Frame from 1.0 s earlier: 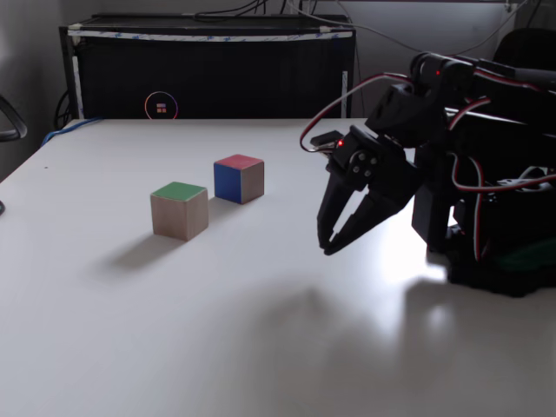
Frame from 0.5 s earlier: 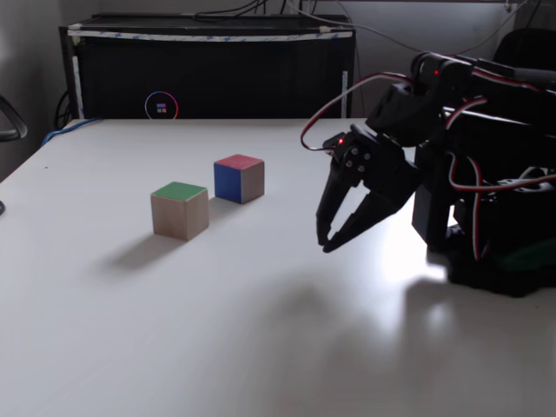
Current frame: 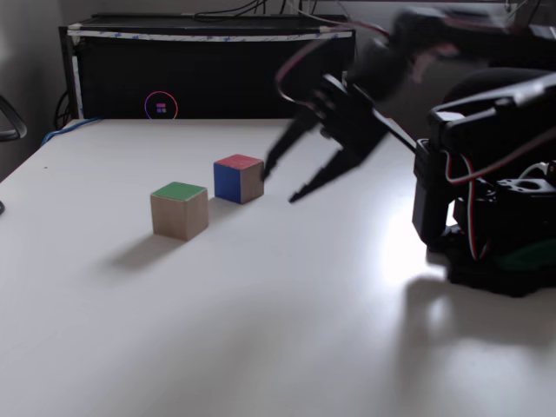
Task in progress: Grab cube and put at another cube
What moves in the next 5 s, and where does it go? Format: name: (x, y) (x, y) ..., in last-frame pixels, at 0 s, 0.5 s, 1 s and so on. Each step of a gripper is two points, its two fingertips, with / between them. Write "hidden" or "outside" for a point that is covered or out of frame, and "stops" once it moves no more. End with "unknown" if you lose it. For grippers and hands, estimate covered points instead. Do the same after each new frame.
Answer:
green-topped wooden cube: (180, 210) (180, 210) (180, 210) (180, 210) (180, 210) (181, 211) (183, 199) (199, 150) (231, 127) (242, 133) (242, 143)
gripper: (290, 206)/(269, 190) (240, 184)/(203, 163) (223, 179)/(168, 153) (211, 188)/(161, 166) (202, 207)/(153, 189) (202, 223)/(160, 210) (201, 222)/(171, 213) (204, 147)/(178, 132) (248, 136)/(224, 123) (255, 144)/(231, 132) (252, 144)/(225, 129)

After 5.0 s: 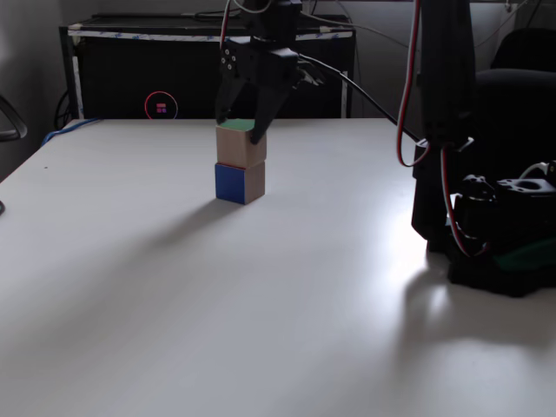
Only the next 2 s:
gripper: (252, 144)/(225, 129) (256, 141)/(223, 125) (273, 136)/(228, 113) (282, 209)/(228, 176) (300, 242)/(279, 226)

